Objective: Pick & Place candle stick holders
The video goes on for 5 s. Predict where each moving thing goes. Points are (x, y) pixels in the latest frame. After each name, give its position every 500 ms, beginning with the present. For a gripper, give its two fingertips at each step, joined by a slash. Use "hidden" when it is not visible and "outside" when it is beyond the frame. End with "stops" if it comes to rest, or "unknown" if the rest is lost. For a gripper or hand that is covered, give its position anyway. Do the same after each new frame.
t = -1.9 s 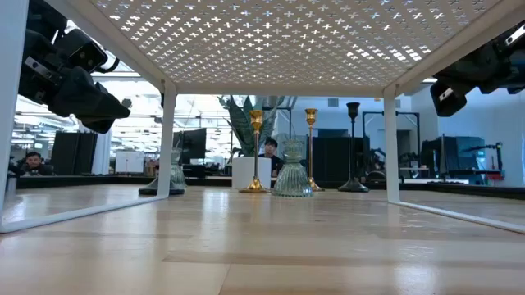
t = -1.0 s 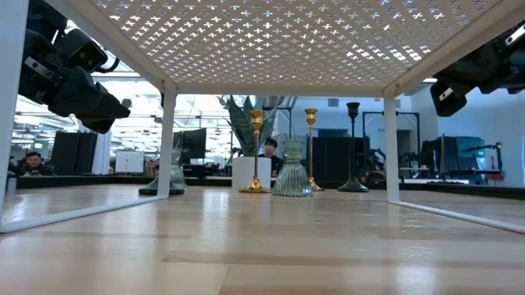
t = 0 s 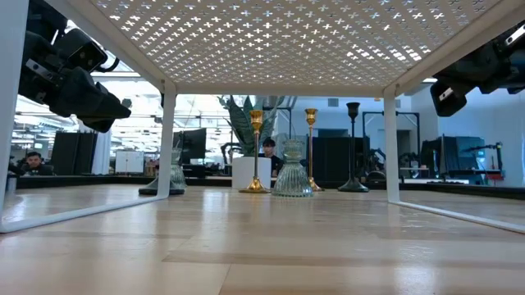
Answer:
left gripper: (127, 114)/(130, 112) (128, 111)/(132, 109) (133, 98)/(136, 97) (135, 55)/(139, 53) (135, 53)/(139, 51) (135, 52)/(139, 50) outside outside outside (134, 79)/(140, 79) (133, 111)/(137, 111)
right gripper: (418, 70)/(422, 71) (418, 70)/(422, 71) (418, 69)/(422, 70) (418, 69)/(422, 70) (418, 69)/(422, 70) (415, 58)/(419, 60) (407, 32)/(411, 34) (402, 16)/(406, 18) outside outside outside

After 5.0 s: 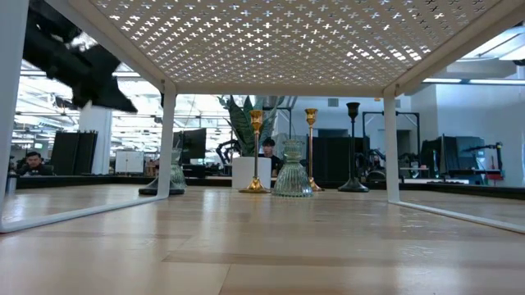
left gripper: (133, 111)/(137, 111) (147, 132)/(151, 131) (150, 145)/(154, 144) (147, 149)/(152, 148) (144, 152)/(154, 150) (150, 154)/(168, 150) (159, 155)/(186, 149) (160, 156)/(181, 154) (169, 148)/(193, 146) (169, 154)/(193, 152) (170, 160)/(193, 158)

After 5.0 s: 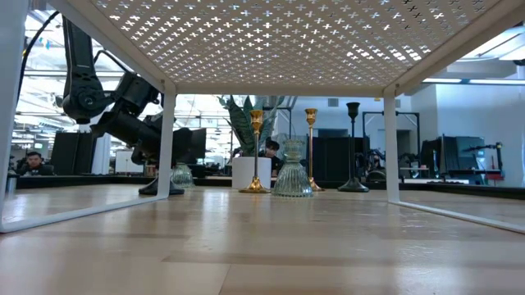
ribbed clear glass candle holder: (181, 169) (183, 168) (183, 168) (177, 132) (184, 93) hidden hidden hidden hidden hidden hidden
left gripper: (170, 160)/(193, 158) (176, 160)/(191, 159) (176, 160)/(191, 159) (169, 124)/(186, 123) (176, 83)/(193, 83) outside outside outside outside outside outside

